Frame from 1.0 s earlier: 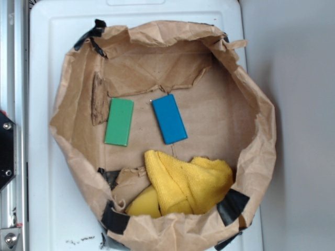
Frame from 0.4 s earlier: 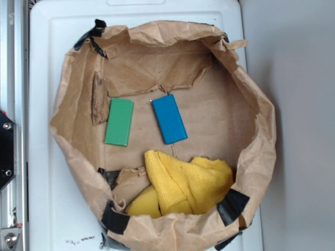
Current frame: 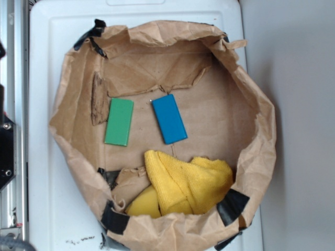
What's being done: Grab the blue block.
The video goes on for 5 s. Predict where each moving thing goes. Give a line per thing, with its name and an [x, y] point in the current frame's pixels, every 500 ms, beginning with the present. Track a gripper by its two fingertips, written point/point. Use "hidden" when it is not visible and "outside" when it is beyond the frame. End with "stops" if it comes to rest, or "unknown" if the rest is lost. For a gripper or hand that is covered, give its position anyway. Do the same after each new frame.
black robot gripper: outside outside [107, 105]/[137, 175] [124, 101]/[154, 163] [154, 97]/[194, 152] [186, 90]/[232, 131] [193, 88]/[243, 119] [194, 88]/[246, 111] [207, 99]/[256, 118] [202, 96]/[252, 114] [180, 94]/[232, 112]

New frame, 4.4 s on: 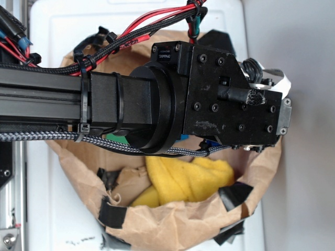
black robot gripper: [207, 97]/[256, 115] [184, 95]/[236, 112] [162, 93]/[215, 109] [144, 92]/[199, 107] [142, 93]/[197, 104] [144, 99]/[198, 108] [148, 106]/[200, 112] [152, 106]/[203, 111] [160, 105]/[209, 110] [150, 114]/[197, 118] [153, 118]/[186, 120]

